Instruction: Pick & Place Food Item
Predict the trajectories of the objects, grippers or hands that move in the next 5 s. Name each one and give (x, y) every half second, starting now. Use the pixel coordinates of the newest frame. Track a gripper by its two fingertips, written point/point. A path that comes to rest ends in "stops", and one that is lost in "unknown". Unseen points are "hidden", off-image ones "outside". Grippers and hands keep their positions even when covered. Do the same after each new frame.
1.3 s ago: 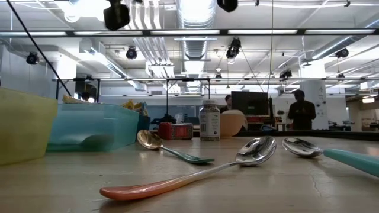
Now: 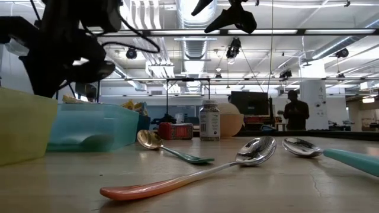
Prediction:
robot's left gripper: (43, 103)/(42, 103) (29, 138)/(29, 138) (31, 141)/(31, 141) (32, 141)/(32, 141) (33, 141)/(29, 141) (28, 141)/(23, 140) (32, 129)/(13, 125) (66, 102)/(53, 90) (110, 51)/(111, 28) (115, 44)/(117, 21) (112, 47)/(114, 25)
robot's right gripper: (193, 16)/(205, 32) (194, 17)/(205, 32) (194, 14)/(205, 30) (194, 12)/(205, 29) (194, 11)/(205, 29) (194, 11)/(205, 28) (194, 12)/(205, 29) (205, 40)/(217, 51) (206, 63)/(218, 71) (203, 90)/(216, 94) (202, 100)/(215, 101)

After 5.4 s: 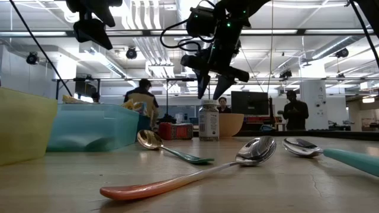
robot's left gripper: (111, 49)/(113, 28) (111, 49)/(113, 28) (110, 49)/(111, 27) (107, 50)/(108, 29) (105, 52)/(105, 32) (104, 52)/(104, 31) (104, 51)/(104, 30) (107, 50)/(107, 28) stops
robot's right gripper: (200, 98)/(213, 101) (196, 97)/(209, 100) (197, 98)/(209, 101) (198, 96)/(211, 99) (215, 70)/(228, 68) (219, 64)/(234, 62) (227, 76)/(251, 73) (229, 74)/(255, 71) (208, 81)/(234, 81) (200, 88)/(224, 90) (207, 104)/(231, 104)

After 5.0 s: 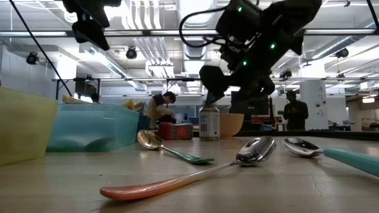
glass spice jar: (209, 121) (209, 121) (209, 121) (209, 121) (210, 121) (212, 121) (211, 121) (194, 99) (168, 35) (160, 13) (158, 7)
robot's left gripper: (107, 50)/(107, 28) (107, 50)/(108, 28) (107, 50)/(108, 28) (107, 50)/(108, 28) (107, 49)/(107, 27) (107, 49)/(108, 27) (106, 50)/(108, 28) (119, 41)/(118, 16) (144, 28)/outside (157, 14)/outside (165, 17)/outside
robot's right gripper: (207, 104)/(231, 104) (203, 118)/(226, 117) (203, 110)/(226, 109) (200, 119)/(224, 120) (196, 123)/(219, 123) (198, 123)/(217, 123) (196, 124)/(207, 124) (172, 99)/(179, 106) (144, 13)/(145, 35) outside/(137, 14) outside/(136, 9)

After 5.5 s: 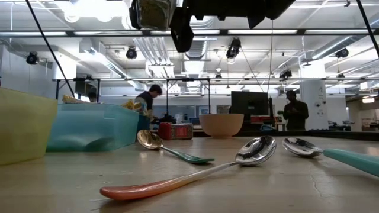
glass spice jar: (156, 4) (155, 2) (155, 2) (155, 2) (155, 2) (155, 4) (152, 1) (150, 0) (147, 0) stops
robot's left gripper: (175, 5)/outside (172, 4)/outside (170, 2)/outside (164, 2)/outside (165, 5)/outside (167, 12)/outside (167, 13)/outside (168, 9)/outside outside outside outside
robot's right gripper: outside/(134, 4) outside outside outside/(133, 0) outside/(133, 1) outside/(133, 1) outside outside outside outside outside

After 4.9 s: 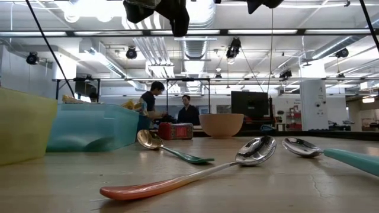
robot's right gripper: outside outside outside/(132, 8) outside/(136, 16) outside/(137, 14) outside/(139, 7) outside/(142, 3) outside outside outside outside

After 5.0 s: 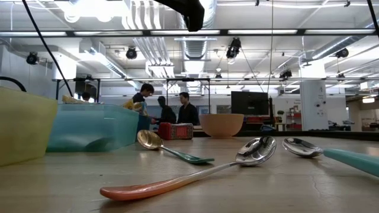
silver spoon with turquoise handle: (336, 156) (336, 156) (336, 156) (336, 156) (336, 156) (336, 156) (336, 156) (336, 156) (336, 156) (335, 155) (327, 154)
robot's right gripper: outside outside outside/(153, 19) (188, 19)/(220, 60) (226, 66)/(281, 95) (273, 99)/(347, 117) (314, 143)/(366, 148) (323, 159)/(372, 161) (326, 171)/(374, 172) (334, 172)/(365, 172) (320, 157)/(325, 158)

